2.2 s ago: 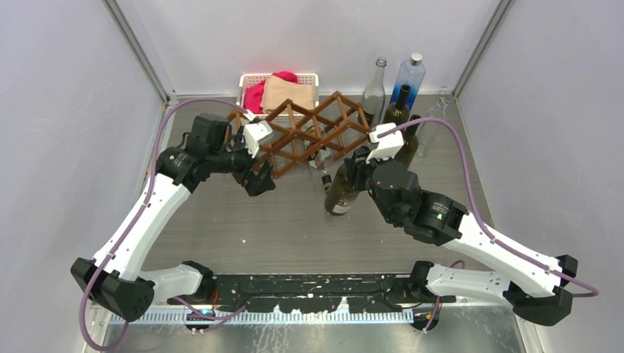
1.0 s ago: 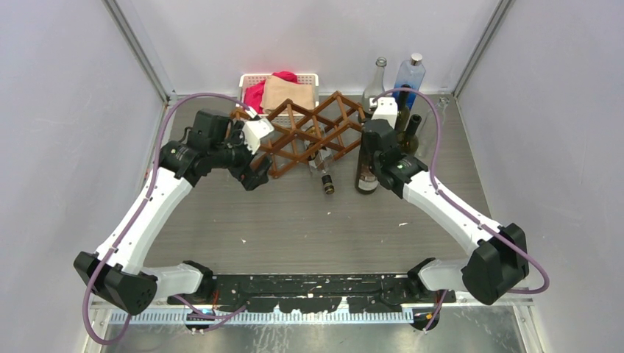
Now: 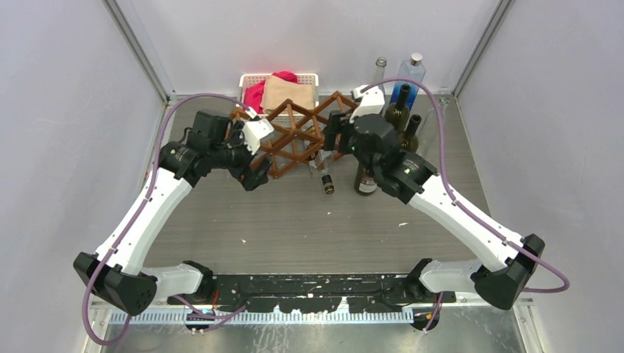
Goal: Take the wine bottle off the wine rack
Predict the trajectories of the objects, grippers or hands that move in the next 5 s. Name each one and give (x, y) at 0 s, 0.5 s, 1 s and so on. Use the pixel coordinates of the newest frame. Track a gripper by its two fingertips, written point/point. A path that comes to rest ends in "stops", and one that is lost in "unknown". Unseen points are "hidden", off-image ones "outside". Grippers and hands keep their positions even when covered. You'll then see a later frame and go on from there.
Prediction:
clear bottle with black cap: (318, 156) (318, 156) (318, 156) (314, 156) (304, 157) (297, 161) (299, 174) (304, 185) (300, 187) (293, 185) (290, 185)
wooden lattice wine rack: (299, 135) (298, 135) (297, 135) (293, 135) (284, 137) (274, 138) (269, 142) (271, 147) (268, 150) (260, 153) (253, 155)
robot's left gripper: (251, 155)/(268, 179) (249, 154)/(267, 178) (249, 153)/(266, 179) (249, 153)/(266, 179) (249, 153)/(266, 179) (248, 167)/(263, 193) (249, 175)/(262, 198) (250, 179)/(261, 202) (252, 182)/(259, 198) (270, 184)/(270, 184) (268, 172)/(269, 173)
robot's right gripper: (326, 129)/(352, 127) (310, 176)/(333, 170) (316, 181)/(336, 175) (318, 178)/(330, 174) (311, 180)/(321, 176) (299, 187)/(309, 184) (306, 196)/(315, 194) (314, 210)/(323, 208) (301, 204)/(310, 201) stops

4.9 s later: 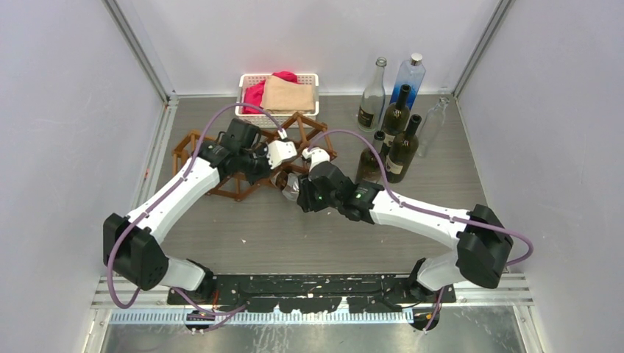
clear bottle with black cap: (288, 184) (293, 189) (301, 205) (288, 211) (275, 212) (272, 212) (269, 212) (268, 206) (275, 203) (288, 206) (322, 187)
robot's left gripper: (269, 175)/(269, 175) (265, 170)/(265, 171) (261, 168)/(268, 184) (263, 183)/(263, 217) (274, 195)/(273, 227) (274, 197)/(275, 228) (272, 202)/(274, 225) (277, 197)/(283, 217) (283, 185)/(290, 205) (278, 171)/(291, 198) (221, 150)/(244, 167)
robot's right gripper: (298, 202)/(307, 198) (310, 208)/(319, 205) (322, 221)/(330, 218) (308, 216)/(317, 213) (287, 216)/(295, 212) (285, 217)/(292, 212) (282, 215)/(290, 210) (291, 183)/(311, 174) (283, 160)/(298, 156) (284, 166)/(294, 162) (313, 154)/(324, 150)

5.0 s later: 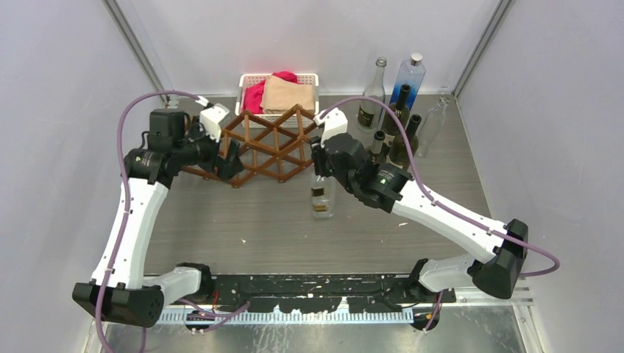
clear bottle with black cap: (323, 187) (339, 164) (337, 149) (338, 138) (341, 132) stops
robot's left gripper: (221, 150)/(244, 166) (218, 154)/(241, 168) (218, 156)/(242, 171) (218, 156)/(242, 171) (218, 154)/(242, 170) (219, 154)/(242, 169) (223, 170)/(245, 184) (228, 186)/(249, 199) (223, 181)/(247, 189) (214, 178)/(239, 183) (211, 172)/(236, 175)
robot's right gripper: (314, 154)/(324, 150) (332, 131)/(343, 128) (333, 113)/(343, 111) (337, 105)/(347, 104) (333, 98)/(358, 98) (350, 81)/(384, 85) (392, 161)/(422, 170) (403, 182)/(430, 196) (414, 175)/(439, 189) (408, 173)/(434, 184) (414, 166)/(439, 178)

